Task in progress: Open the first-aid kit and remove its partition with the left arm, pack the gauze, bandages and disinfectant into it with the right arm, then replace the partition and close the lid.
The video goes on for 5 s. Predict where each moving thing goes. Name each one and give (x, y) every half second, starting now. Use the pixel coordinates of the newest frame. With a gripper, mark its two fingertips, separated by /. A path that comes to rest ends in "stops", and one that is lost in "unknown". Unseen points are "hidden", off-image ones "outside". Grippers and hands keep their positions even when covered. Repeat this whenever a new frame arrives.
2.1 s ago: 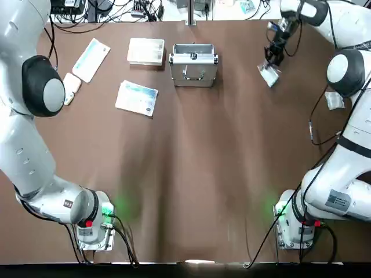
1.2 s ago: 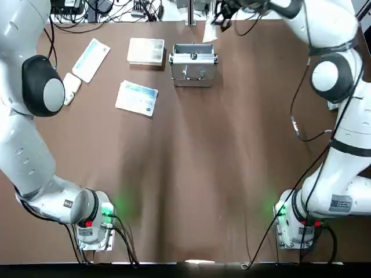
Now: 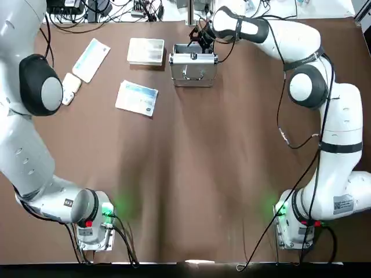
small white gauze packet: hidden hidden hidden (334, 101) (334, 101) (334, 101) (335, 101) (335, 101) (336, 101) (334, 99) (317, 79)
right gripper: (188, 46)/(202, 53) (226, 46)/(240, 53) (263, 45)/(279, 52) (299, 47)/(315, 53) (317, 78)/(332, 83) (330, 102)/(344, 102) (330, 105)/(341, 105) (330, 107)/(338, 106) (333, 107)/(337, 106) (333, 104)/(335, 103) (316, 83)/(318, 82)

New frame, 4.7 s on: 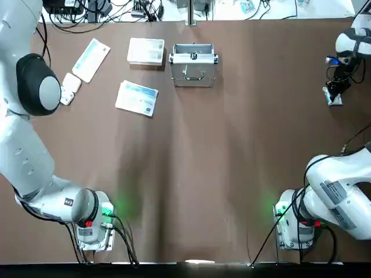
small white gauze packet: (332, 96) (310, 71) (277, 52) (241, 41) (211, 45) (198, 52) hidden hidden hidden hidden hidden
left gripper: outside outside outside outside outside outside outside outside outside (125, 38)/(140, 39) (132, 48)/(146, 49)
right gripper: (332, 101)/(333, 100) (308, 74)/(310, 73) (274, 53)/(276, 54) (236, 42)/(238, 43) (207, 46)/(209, 47) (193, 56)/(195, 56) (190, 56)/(197, 58) (191, 50)/(202, 55) (209, 37)/(219, 44) (240, 16)/(253, 26) (288, 13)/(299, 5)

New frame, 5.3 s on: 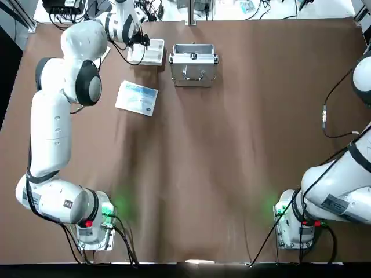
white plastic partition tray: (146, 52) (146, 52) (146, 52) (146, 52) (146, 52) (146, 52) (145, 49) (142, 32) (147, 18) (169, 27) (180, 33)
left gripper: (133, 50)/(147, 50) (134, 49)/(148, 49) (132, 49)/(146, 49) (132, 55)/(146, 55) (135, 56)/(146, 57) (139, 57)/(143, 57) (140, 55)/(143, 55) (137, 39)/(140, 39) (143, 26)/(145, 26) (163, 35)/(166, 35) (174, 41)/(177, 41)
right gripper: (300, 10)/(311, 2) (307, 2)/(320, 3) outside (310, 3)/(332, 5) (309, 3)/(331, 7) (310, 6)/(332, 8) (312, 13)/(334, 13) (314, 16)/(335, 14) (314, 14)/(336, 13) (316, 13)/(338, 12) (315, 11)/(336, 11)

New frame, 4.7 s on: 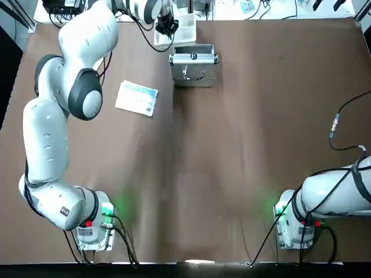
white plastic partition tray: (175, 31) (184, 34) (189, 38) (191, 38) (192, 42) (193, 48) (193, 51) (193, 53) stops
left gripper: (169, 39)/(172, 39) (178, 42)/(181, 42) (183, 46)/(185, 46) (184, 47)/(187, 47) (186, 52)/(189, 52) (187, 56)/(190, 56) (187, 58)/(190, 58) (187, 60)/(190, 60) stops

